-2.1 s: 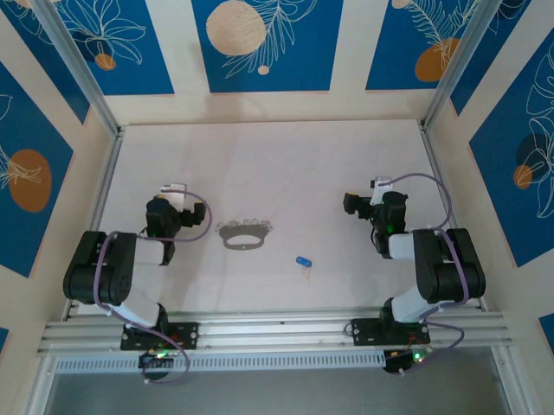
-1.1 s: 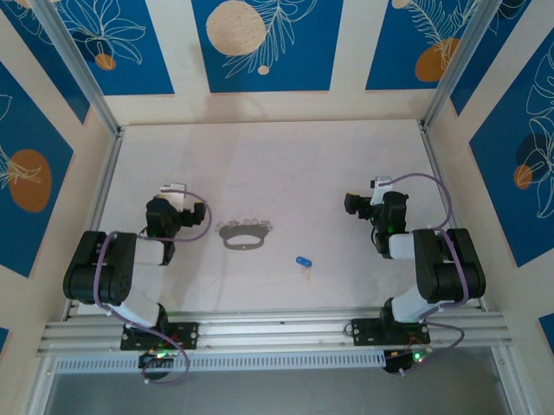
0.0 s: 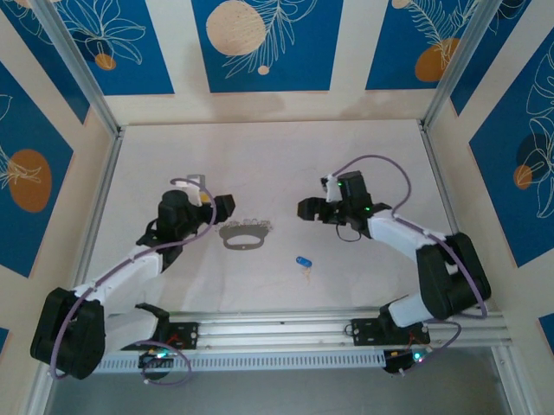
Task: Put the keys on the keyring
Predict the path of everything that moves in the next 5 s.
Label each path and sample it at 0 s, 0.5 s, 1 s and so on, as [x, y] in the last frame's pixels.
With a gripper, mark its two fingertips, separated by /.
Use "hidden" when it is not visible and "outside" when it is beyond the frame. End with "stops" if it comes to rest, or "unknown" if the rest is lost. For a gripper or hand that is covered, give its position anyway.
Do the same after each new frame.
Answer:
robot's left gripper: [208, 197]/[231, 196] [217, 210]/[239, 207] [217, 211]/[239, 207] [216, 209]/[239, 205] [218, 212]/[240, 208] [219, 220]/[241, 216] stops
robot's right gripper: [299, 209]/[316, 210] [269, 213]/[281, 213] [264, 222]/[274, 222] [260, 233]/[267, 232] [263, 235]/[271, 233] [260, 246]/[266, 243] [263, 243]/[271, 239] [261, 241]/[267, 238] [261, 239]/[266, 237] [262, 239]/[265, 238] [264, 236]/[268, 234]

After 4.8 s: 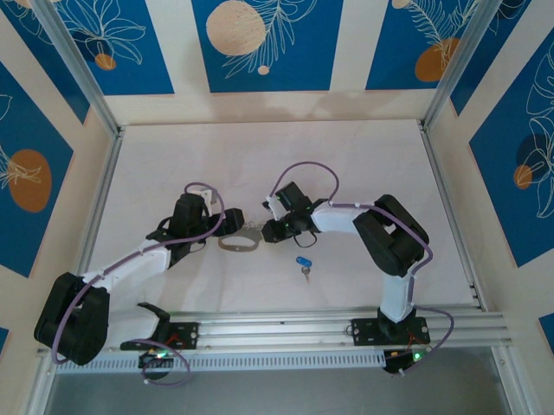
metal key holder with rings: [240, 236] [240, 235] [240, 235] [240, 235] [240, 234] [246, 229] [254, 220] [262, 207] [270, 200] [280, 200] [272, 204]
robot's left gripper: [219, 219]/[241, 216] [220, 219]/[242, 215] [220, 219]/[242, 215] [220, 219]/[242, 216] [221, 219]/[243, 215] [221, 218]/[242, 214] [222, 213]/[243, 209] [233, 195]/[251, 197] [247, 179]/[258, 185] [256, 177]/[263, 182] [259, 175]/[263, 178]
robot's right gripper: [264, 236]/[268, 235] [264, 236]/[268, 234] [264, 235]/[268, 234] [265, 234]/[269, 233] [267, 232]/[268, 232] [267, 228]/[268, 227] [269, 215]/[270, 214] [274, 188]/[274, 188] [273, 180]/[274, 180] [271, 183]/[271, 182] [270, 183]/[270, 183]

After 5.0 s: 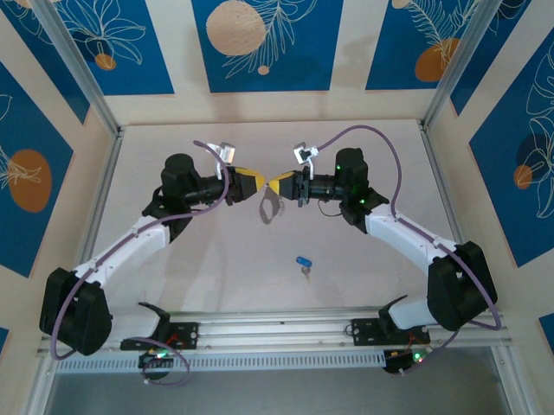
metal key holder with rings: [272, 204] [274, 206] [261, 204] [267, 204] [267, 206] [269, 209] [270, 212] [267, 213] [269, 214] stops
robot's left gripper: [259, 175]/[263, 178] [260, 175]/[264, 178] [260, 179]/[263, 182] [263, 180]/[264, 181] [263, 184]/[263, 185] [262, 188]/[262, 188] [263, 190]/[263, 190] [265, 195]/[265, 195] stops
robot's right gripper: [270, 183]/[270, 183] [269, 184]/[269, 184] [268, 184]/[269, 183] [268, 182]/[269, 182] [283, 181]/[288, 176] [290, 185]/[297, 180] [284, 197]/[287, 189] [278, 199]/[280, 192] [277, 196]/[279, 189] [272, 195]/[274, 189] [272, 192]/[273, 191]

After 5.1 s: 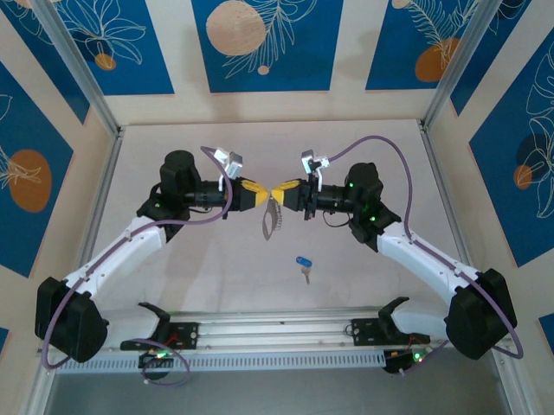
metal key holder with rings: [273, 216] [267, 205] [266, 201] [265, 198] [266, 197] [263, 196] [264, 199] [267, 200] [275, 207] stops
robot's left gripper: [268, 195]/[268, 195] [254, 179]/[259, 188] [254, 174]/[259, 181] [254, 170]/[259, 176] [260, 172]/[262, 176] [261, 172]/[262, 172] [262, 172]/[263, 172] [269, 174]/[269, 174] [273, 184]/[273, 184] stops
robot's right gripper: [272, 192]/[272, 192] [276, 184]/[276, 184] [273, 178]/[273, 177] [266, 175]/[266, 175] [266, 173]/[266, 173] [266, 172]/[266, 172] [267, 171]/[267, 169] [286, 179]/[289, 172] [285, 192]/[287, 184] [280, 189]/[281, 184] [276, 185]/[276, 184]

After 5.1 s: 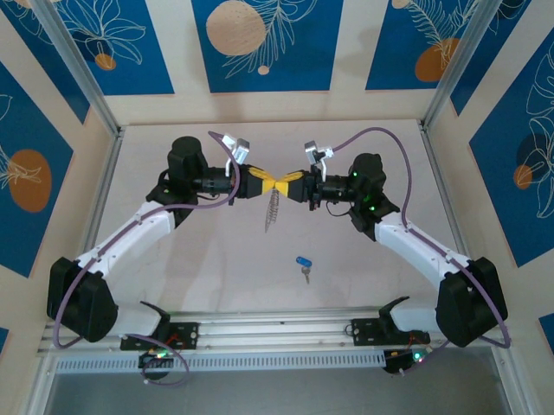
metal key holder with rings: [272, 208] [274, 204] [278, 196] [271, 196] [271, 197] [274, 199] [278, 203] [284, 207] [283, 208] [280, 200] [279, 228]
robot's left gripper: [275, 183]/[275, 183] [261, 174]/[263, 180] [265, 173]/[266, 177] [268, 172]/[269, 177] [271, 173]/[271, 176] [273, 174]/[273, 174] [279, 179]/[279, 179] [284, 182]/[284, 183] [285, 184]/[285, 184] [284, 177]/[284, 177] [267, 171]/[269, 173]
robot's right gripper: [276, 184]/[276, 184] [278, 180]/[278, 180] [282, 174]/[282, 174] [278, 175]/[278, 175] [276, 176]/[276, 176] [276, 175]/[277, 174] [297, 175]/[299, 171] [292, 187]/[293, 182] [286, 186]/[287, 182] [286, 178]/[286, 178] [288, 173]/[288, 173]

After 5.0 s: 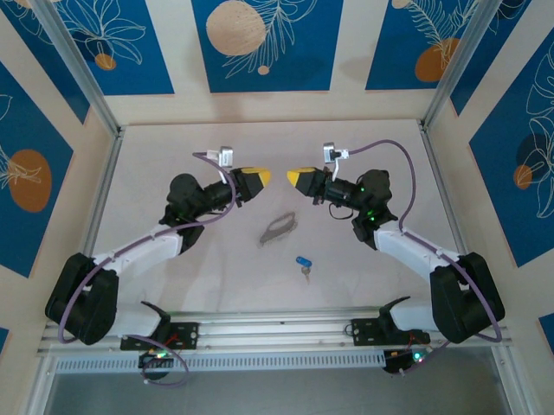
metal key holder with rings: [279, 228] [273, 234] [273, 234] [273, 234] [273, 234] [274, 229] [279, 204] [283, 198] [281, 198] [278, 201] [274, 201]
robot's left gripper: [267, 171]/[269, 173] [265, 173]/[267, 174] [258, 193]/[265, 195] [253, 198]/[262, 201] [253, 199]/[262, 201] [253, 198]/[262, 201] [250, 192]/[259, 196] [248, 182]/[257, 187] [264, 174]/[269, 179] [271, 173]/[273, 177] [275, 173]/[275, 175]
robot's right gripper: [288, 173]/[288, 173] [296, 178]/[297, 178] [299, 206]/[307, 210] [289, 213]/[298, 216] [292, 218]/[296, 220] [293, 216]/[293, 217] [279, 175]/[280, 175] [282, 168]/[282, 167] [279, 171]/[279, 171] stops

